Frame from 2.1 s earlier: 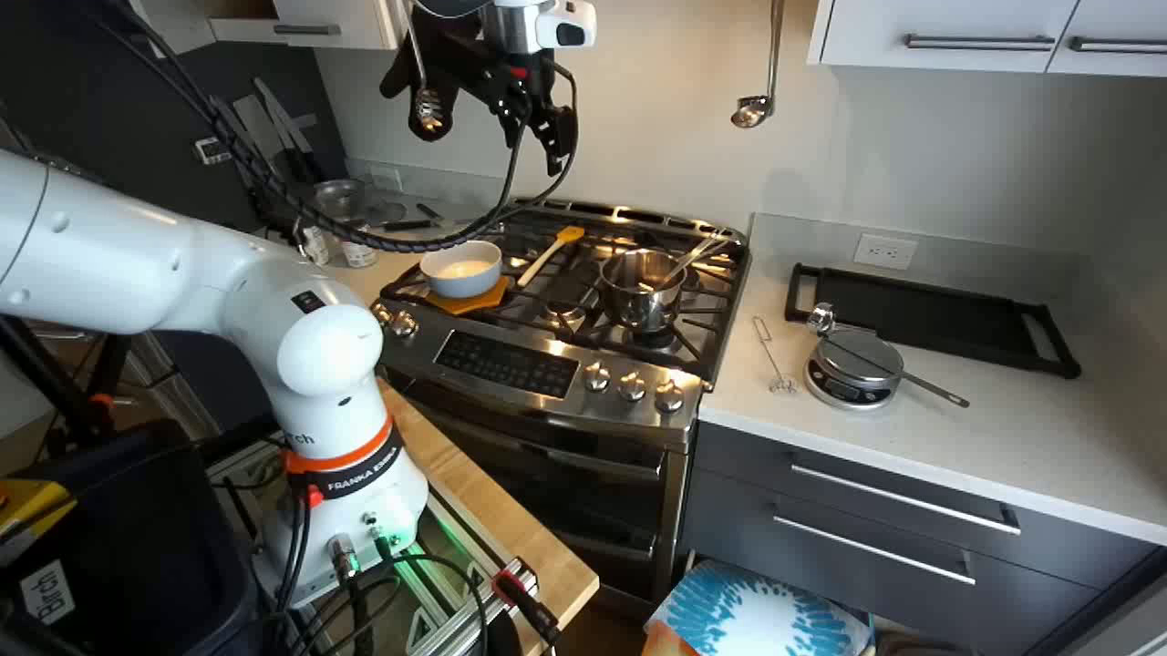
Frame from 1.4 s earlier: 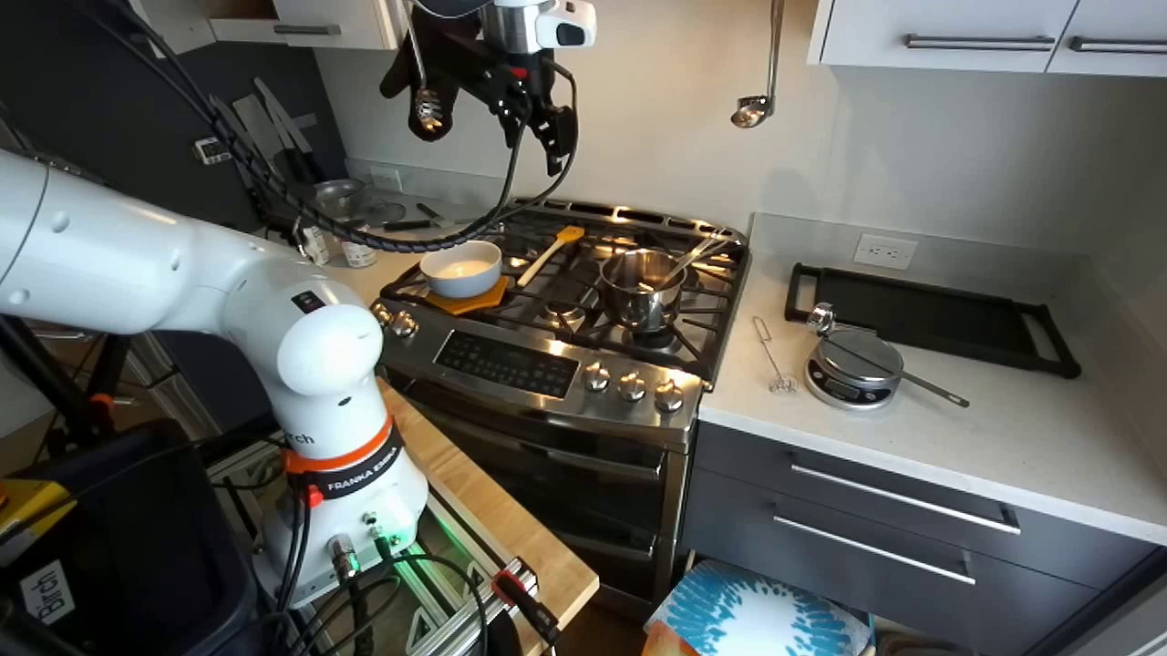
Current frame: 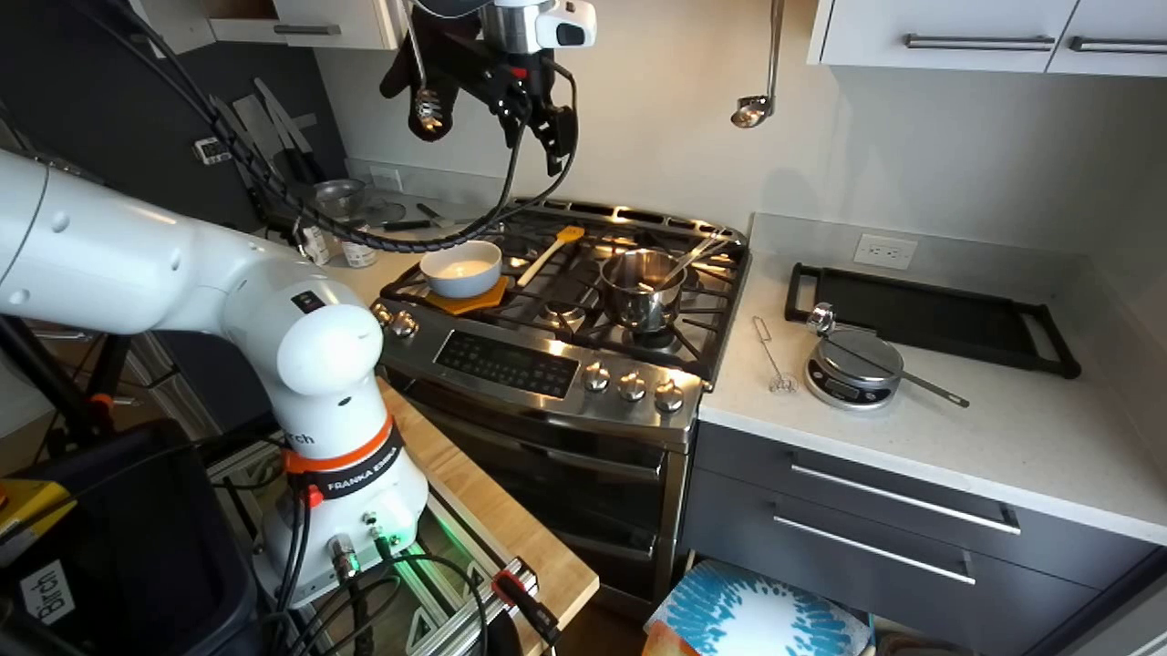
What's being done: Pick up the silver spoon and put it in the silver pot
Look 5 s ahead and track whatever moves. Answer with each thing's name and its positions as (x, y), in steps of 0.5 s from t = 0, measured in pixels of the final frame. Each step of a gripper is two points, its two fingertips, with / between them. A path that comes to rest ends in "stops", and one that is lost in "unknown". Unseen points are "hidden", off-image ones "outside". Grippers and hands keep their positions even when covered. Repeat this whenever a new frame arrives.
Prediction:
gripper: (556, 174)/(517, 149) (570, 172)/(533, 146) (662, 200)/(624, 170) (713, 228)/(676, 196) (775, 290)/(730, 261) (825, 317)/(776, 289) (827, 314)/(778, 287) (829, 316)/(778, 291) (846, 310)/(799, 285) (823, 306)/(781, 278) (833, 330)/(793, 300)

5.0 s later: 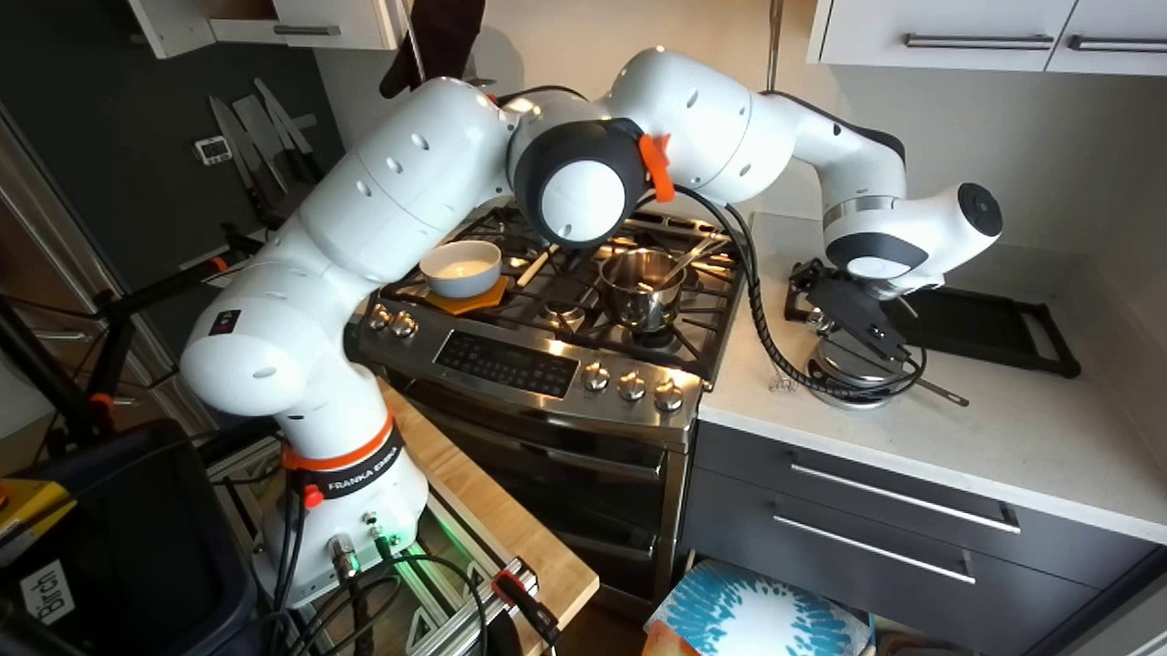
silver spoon: (881, 354) (881, 354) (881, 354) (881, 354) (881, 354) (867, 352) (839, 347) (810, 343) (801, 348) (797, 354) (795, 355)
gripper: (833, 330)/(793, 300) (818, 322)/(781, 293) (824, 317)/(788, 289) (839, 318)/(803, 291) (836, 318)/(804, 292) (825, 318)/(802, 298) (811, 311)/(808, 308) (812, 305)/(811, 305) (813, 297)/(813, 297) (810, 304)/(798, 290) (817, 307)/(800, 270)

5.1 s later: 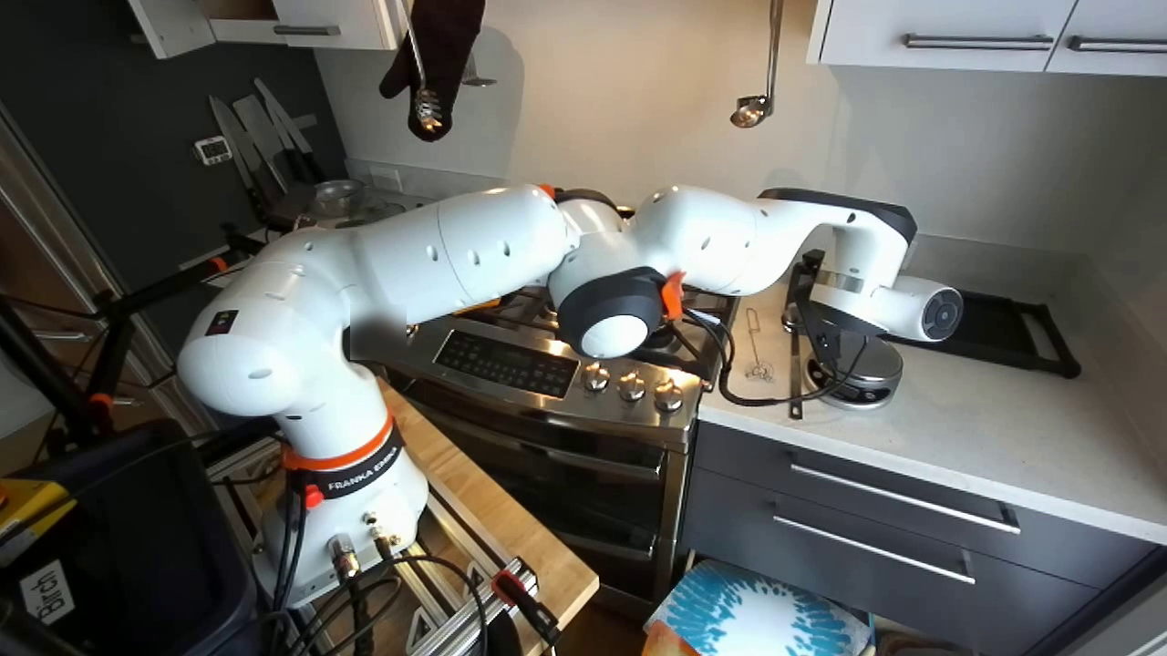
silver spoon: (795, 355) (792, 354) (790, 354) (790, 354) (789, 353) (782, 350) (781, 348) (788, 334) (795, 310) (811, 285) (804, 261)
gripper: (815, 307)/(800, 269) (812, 310)/(800, 271) (796, 311)/(785, 273) (790, 316)/(779, 278) (780, 313)/(769, 277) (773, 305)/(769, 289) (771, 302)/(770, 298) (779, 285)/(777, 281) (770, 268)/(768, 264) (774, 254)/(770, 251) (764, 238)/(760, 235)

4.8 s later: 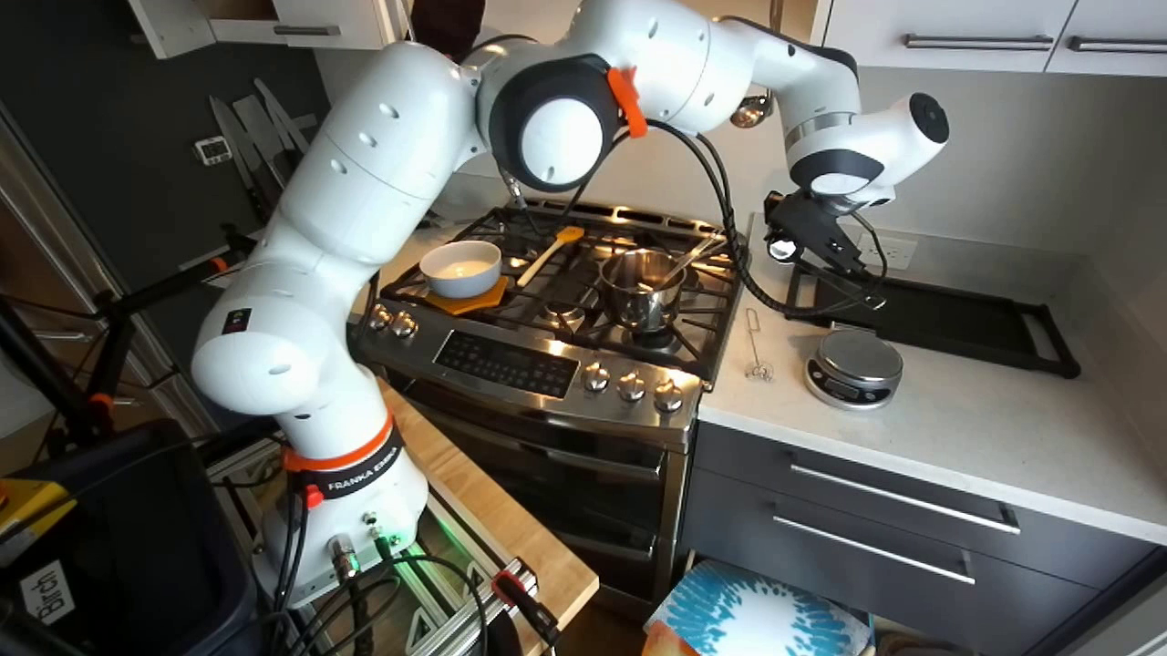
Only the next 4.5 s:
silver spoon: (821, 270) (779, 249) (721, 239) (691, 247) (687, 259) (684, 262) (681, 265) stops
gripper: (772, 243)/(769, 240) (738, 232)/(734, 229) (669, 231)/(665, 229) (639, 250)/(635, 248) (654, 268)/(649, 267) (651, 261)/(646, 260) (638, 270)/(634, 269) (640, 266)/(620, 258) (680, 224)/(638, 211) (685, 208)/(635, 198)

